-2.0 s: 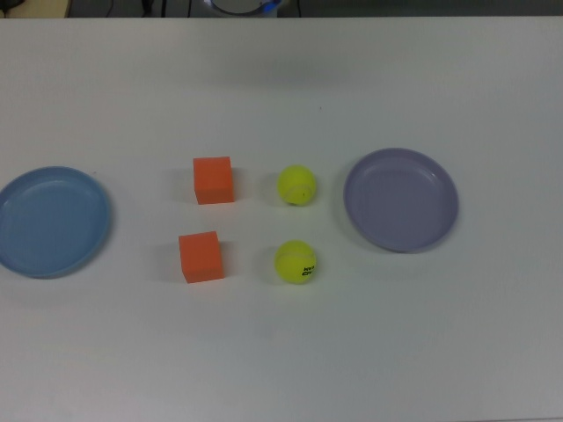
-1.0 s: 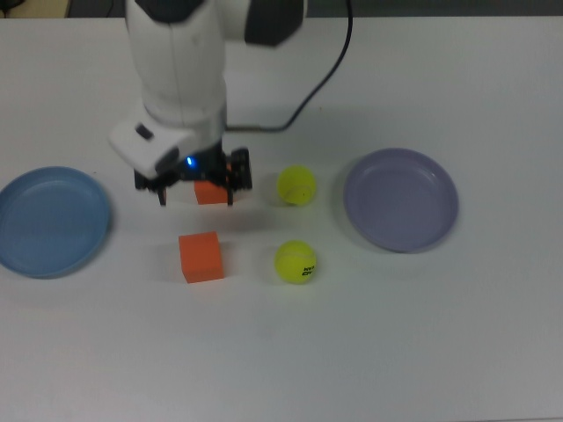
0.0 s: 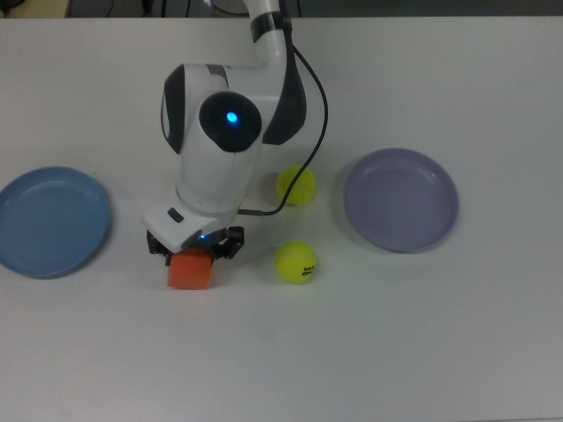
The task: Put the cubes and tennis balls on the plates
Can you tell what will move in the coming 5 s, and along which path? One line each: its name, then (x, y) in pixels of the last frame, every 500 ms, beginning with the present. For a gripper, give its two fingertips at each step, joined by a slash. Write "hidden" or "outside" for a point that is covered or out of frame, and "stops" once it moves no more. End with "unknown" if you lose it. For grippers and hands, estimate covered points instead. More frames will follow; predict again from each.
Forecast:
orange cube: (190, 266) (40, 228) (25, 217) stops
orange cube: (214, 180) (214, 180) (214, 180) (214, 180) (214, 180) (214, 180) (158, 196) (56, 215) (62, 232) stops
gripper: (165, 260)/(201, 263) (26, 217)/(67, 229) outside/(48, 220) (65, 179)/(127, 191) (174, 160)/(226, 161) (185, 174)/(232, 172) (131, 182)/(168, 186) (31, 198)/(83, 207) (69, 204)/(129, 211) (215, 232)/(272, 225) (282, 256)/(331, 245)

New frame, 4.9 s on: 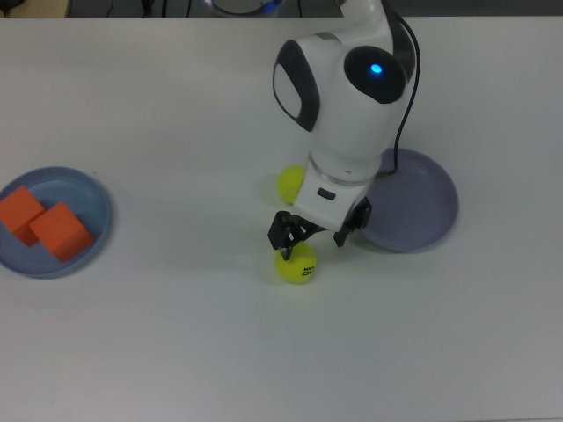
yellow tennis ball with black logo: (296, 262) (296, 262) (303, 260) (335, 231) (382, 195) (412, 187) (430, 177) stops
plain yellow tennis ball: (296, 186) (296, 186) (296, 186) (296, 186) (296, 186) (296, 186) (296, 186) (297, 191) (342, 187) (369, 189) (367, 191)
gripper: (280, 255)/(330, 244) (262, 261)/(310, 251) (278, 261)/(313, 252) (308, 223)/(344, 214) (354, 189)/(402, 182) (288, 171)/(338, 165) (266, 167)/(310, 157) (269, 192)/(305, 183) (319, 194)/(352, 185) (358, 175)/(404, 166) (252, 122)/(314, 116)

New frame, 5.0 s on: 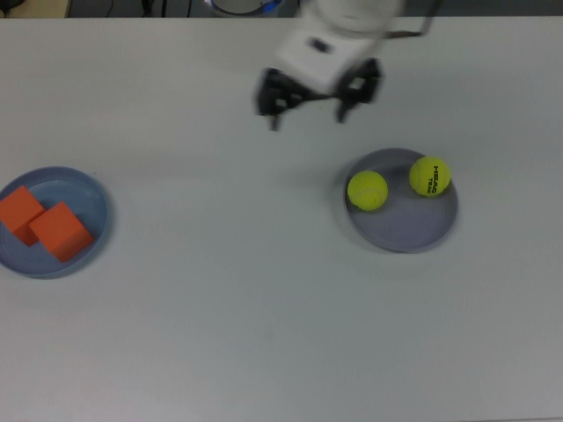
gripper: (267, 124)/(328, 118) (134, 94)/(207, 95) (119, 36)/(193, 40) (100, 10)/(173, 22) outside/(170, 2) outside outside outside outside outside outside

